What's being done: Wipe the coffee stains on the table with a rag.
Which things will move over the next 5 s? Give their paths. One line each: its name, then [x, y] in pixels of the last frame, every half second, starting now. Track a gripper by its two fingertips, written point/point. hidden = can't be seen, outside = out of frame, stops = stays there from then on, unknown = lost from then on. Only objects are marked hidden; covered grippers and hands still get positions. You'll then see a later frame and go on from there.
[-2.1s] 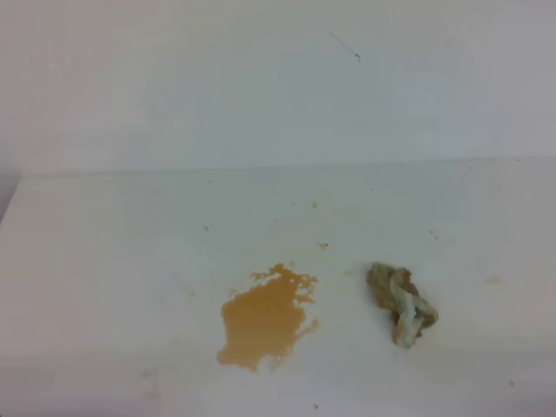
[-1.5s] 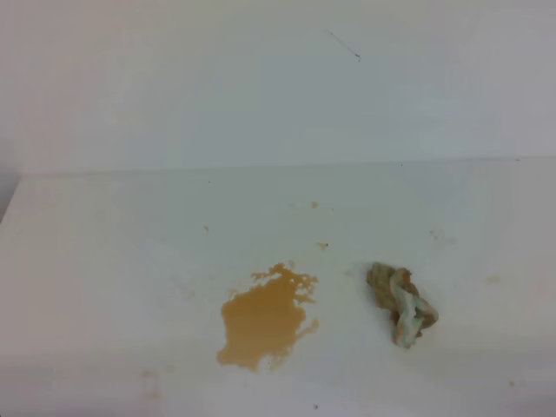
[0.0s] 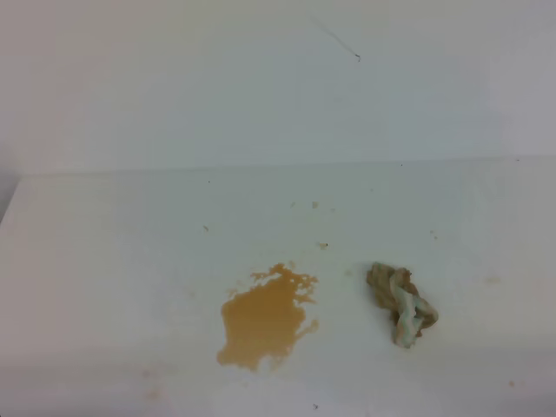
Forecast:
stained crumpled rag: [401, 303] [401, 303] [401, 303] [401, 303] [401, 303] [401, 303] [401, 303] [401, 303] [401, 303] [386, 294] [318, 266]
robot's right gripper: outside outside outside outside outside outside [522, 261]/[524, 260] [423, 248]/[448, 238] [395, 287]/[440, 266] [387, 276]/[390, 275] [325, 252]/[325, 252]

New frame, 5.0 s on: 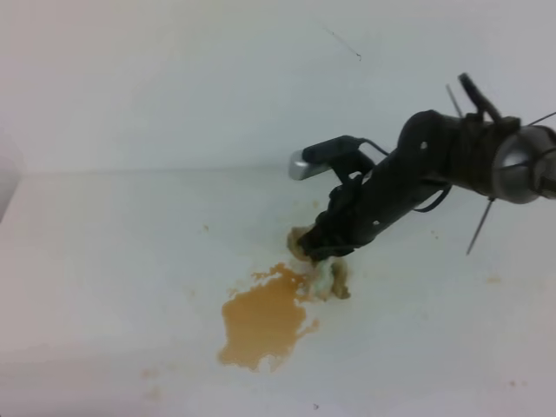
stained crumpled rag: [319, 264] [299, 289] [255, 307] [232, 312] [238, 342] [280, 315] [283, 300] [239, 349] [277, 299] [332, 229] [389, 231]
robot's right gripper: [327, 250]/[327, 250] [291, 293]/[291, 293] [248, 300]/[248, 300] [215, 309]/[215, 309] [252, 353]/[252, 353] [308, 318]/[308, 318] [270, 294]/[270, 294] [221, 354]/[221, 354] [282, 295]/[282, 295] [352, 221]/[353, 221] [406, 173]/[407, 173]

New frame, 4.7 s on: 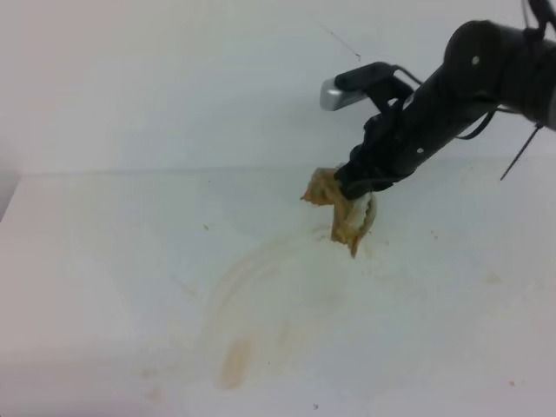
stained crumpled rag: [345, 206] [428, 254] [444, 281] [434, 312] stops
robot's right gripper: [365, 183]/[365, 183] [443, 212]/[444, 212] [438, 260]/[477, 249] [466, 205]/[509, 185] outside outside outside outside outside stops

